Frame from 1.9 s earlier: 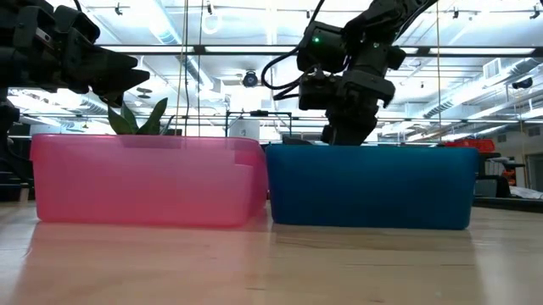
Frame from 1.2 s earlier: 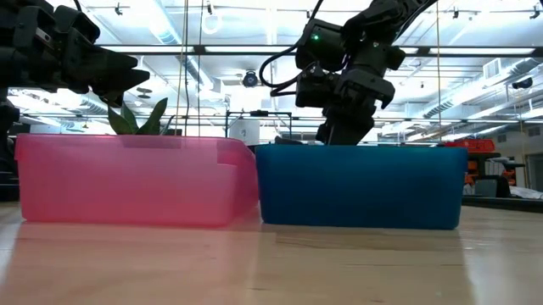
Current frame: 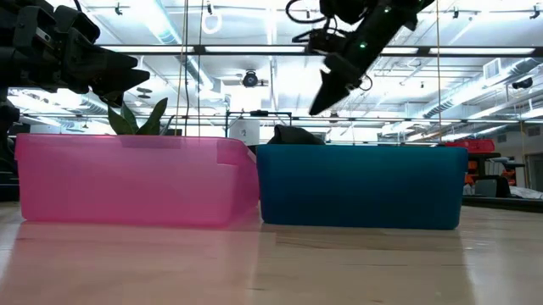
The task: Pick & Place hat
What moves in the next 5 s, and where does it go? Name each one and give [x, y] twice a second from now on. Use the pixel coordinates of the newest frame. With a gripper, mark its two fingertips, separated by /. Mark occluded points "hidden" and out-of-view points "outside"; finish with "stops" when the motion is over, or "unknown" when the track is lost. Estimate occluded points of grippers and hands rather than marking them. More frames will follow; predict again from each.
robot's right gripper: [312, 112]/[315, 112] [288, 87]/[296, 89] [310, 114]/[321, 120] [314, 142]/[325, 147] [311, 170]/[322, 175] [312, 182]/[322, 187] [305, 178]/[317, 186] [299, 178]/[309, 183] [304, 181]/[305, 182] [307, 159]/[307, 159] [316, 95]/[316, 95]

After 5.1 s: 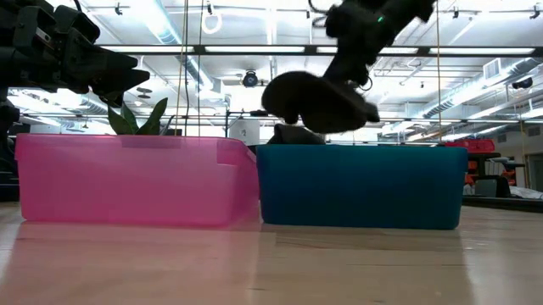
teal plastic bin: [361, 186] [361, 186] [361, 186] [370, 186] [370, 186] [370, 186] [383, 187] [403, 188] stops
black baseball cap: [319, 102] [328, 99] [331, 164] [341, 161] [341, 154] [341, 154] [356, 163] [381, 176] [385, 172] stops
robot's right gripper: [323, 84]/[323, 84] [334, 78]/[334, 78] [350, 160]/[350, 160] [351, 146]/[351, 147] [352, 124]/[345, 128] [295, 73]/[287, 80] [311, 148]/[305, 152] [332, 175]/[329, 178] [325, 156]/[321, 160] [324, 70]/[320, 77] outside

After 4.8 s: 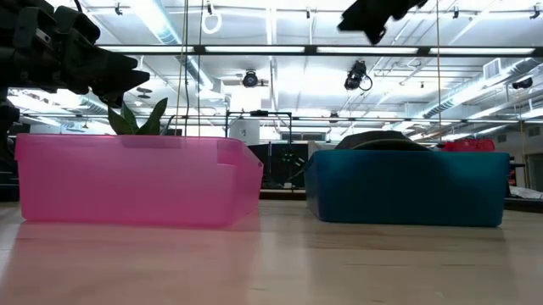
robot's left gripper: [148, 76]/[136, 65] [148, 76]/[137, 63] [149, 76]/[138, 65] [149, 77]/[138, 65] [149, 77]/[138, 65] [149, 77]/[138, 65] [149, 77]/[138, 65] [149, 77]/[138, 65] [149, 77]/[138, 65] [149, 77]/[140, 62] [146, 39]/[133, 16]
robot's right gripper: [344, 20]/[340, 29] outside outside outside outside outside/[453, 8] [434, 71]/[426, 76] [429, 80]/[424, 83] [429, 74]/[424, 78] stops

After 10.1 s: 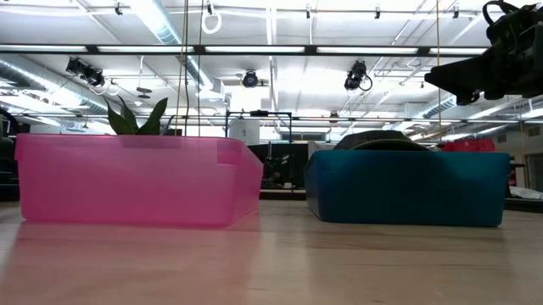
translucent pink plastic bin: [139, 180] [139, 180] [139, 180] [156, 180] [183, 180] [185, 180] [183, 180] [174, 180] [167, 180] stops
soft beige hat: hidden hidden hidden hidden [40, 68] [133, 59] [207, 88] [184, 136] [169, 174] [167, 188] [167, 188]
robot's left gripper: outside outside outside outside [27, 41]/[26, 41] [167, 47]/[167, 47] [209, 82]/[209, 82] [189, 126]/[189, 127] [182, 139]/[181, 141] [189, 133]/[187, 141] [198, 103]/[198, 112]

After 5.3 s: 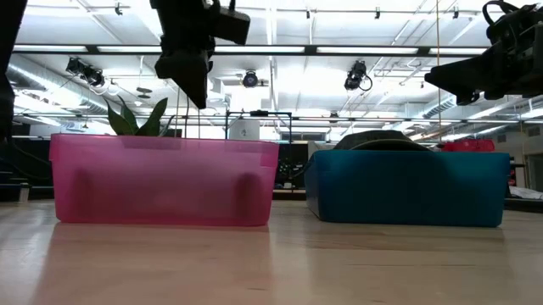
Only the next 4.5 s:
tan baseball cap: hidden hidden hidden hidden hidden hidden [207, 143] [207, 103] [192, 105] [185, 137]
robot's left gripper: [202, 95]/[200, 104] [200, 128]/[187, 133] [197, 140]/[187, 146] [200, 150]/[191, 155] [200, 175]/[192, 180] [189, 172]/[189, 172] [195, 121]/[195, 121] [206, 75]/[206, 75] [196, 74]/[196, 74] [193, 113]/[193, 113]

